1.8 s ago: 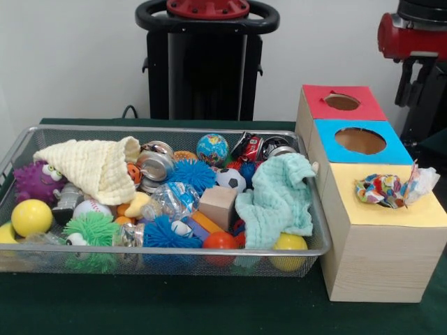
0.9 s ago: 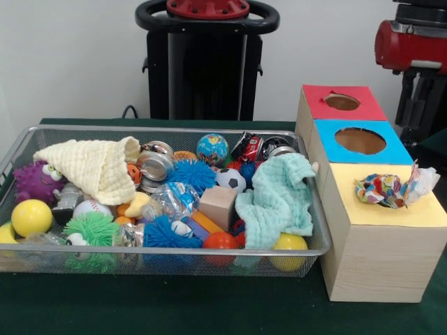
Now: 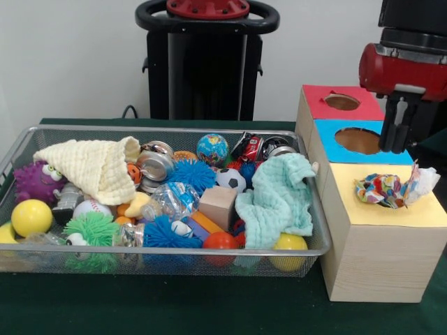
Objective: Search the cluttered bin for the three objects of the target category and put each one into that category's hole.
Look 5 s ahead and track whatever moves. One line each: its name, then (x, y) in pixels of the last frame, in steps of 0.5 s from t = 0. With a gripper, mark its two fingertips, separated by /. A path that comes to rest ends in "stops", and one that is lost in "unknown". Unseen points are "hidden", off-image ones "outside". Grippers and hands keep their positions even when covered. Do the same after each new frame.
gripper: (385, 150)/(385, 150) (390, 163)/(390, 163) (386, 172)/(386, 172) (381, 177)/(381, 177) (383, 177)/(383, 177) (381, 180)/(381, 180) (385, 185)/(385, 185) (388, 190)/(388, 190) (389, 192)/(389, 192) (383, 190)/(383, 190) (362, 185)/(362, 185)

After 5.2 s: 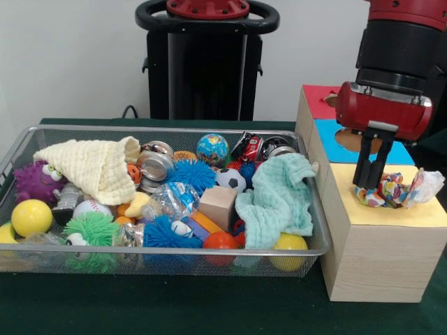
gripper: (360, 184)/(360, 184) (357, 184)/(357, 184) (355, 184)/(355, 184) (359, 183)/(359, 183) (365, 182)/(365, 182) (367, 182)/(367, 182) (367, 181)/(367, 181) (366, 181)/(366, 181) (368, 181)/(368, 181) (374, 181)/(374, 181) (375, 184)/(375, 184)

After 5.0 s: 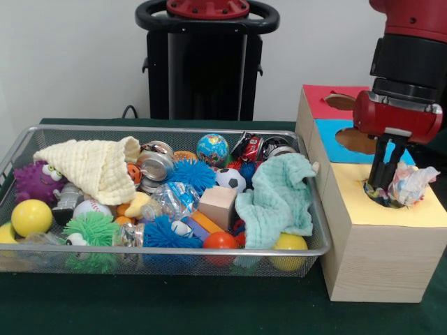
gripper: (375, 184)/(375, 184) (374, 184)/(374, 184) (370, 188)/(370, 188) (370, 187)/(370, 187) (372, 178)/(372, 178) (380, 160)/(380, 160) (383, 155)/(383, 155) (384, 154)/(384, 154) (385, 154)/(385, 154) (391, 157)/(391, 157) (395, 163)/(395, 163)

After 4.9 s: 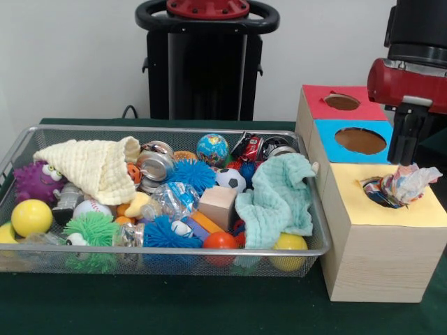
gripper: (395, 162)/(395, 162) (402, 169)/(402, 169) (398, 179)/(398, 179) (388, 180)/(388, 180) (389, 178)/(389, 178) (380, 180)/(380, 180) (359, 181)/(359, 181) (343, 176)/(343, 176) (305, 141)/(305, 141) (255, 109)/(255, 109) (280, 105)/(280, 105)

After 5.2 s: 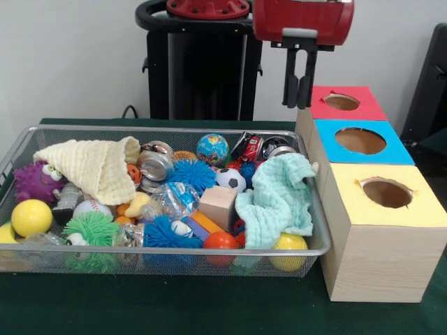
gripper: (290, 106)/(290, 106) (307, 109)/(307, 109) (307, 111)/(307, 111) (308, 114)/(308, 114) (312, 116)/(312, 116) (325, 116)/(296, 115) (326, 117)/(292, 116) (299, 120)/(264, 118) (270, 124)/(236, 122) (217, 135)/(182, 133) (179, 139)/(143, 138)

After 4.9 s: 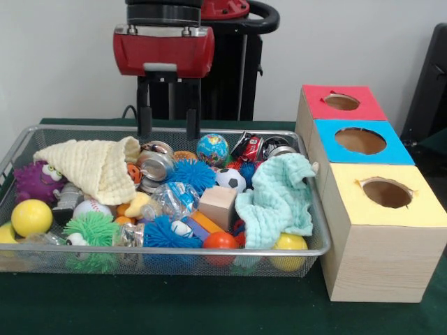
gripper: (183, 138)/(148, 137) (182, 144)/(147, 144) (183, 150)/(147, 151) (161, 153)/(127, 153) (160, 156)/(127, 156) (163, 165)/(130, 166) (163, 171)/(133, 172) (133, 169)/(103, 169) (116, 165)/(87, 164) (130, 167)/(101, 167) (148, 175)/(120, 176)

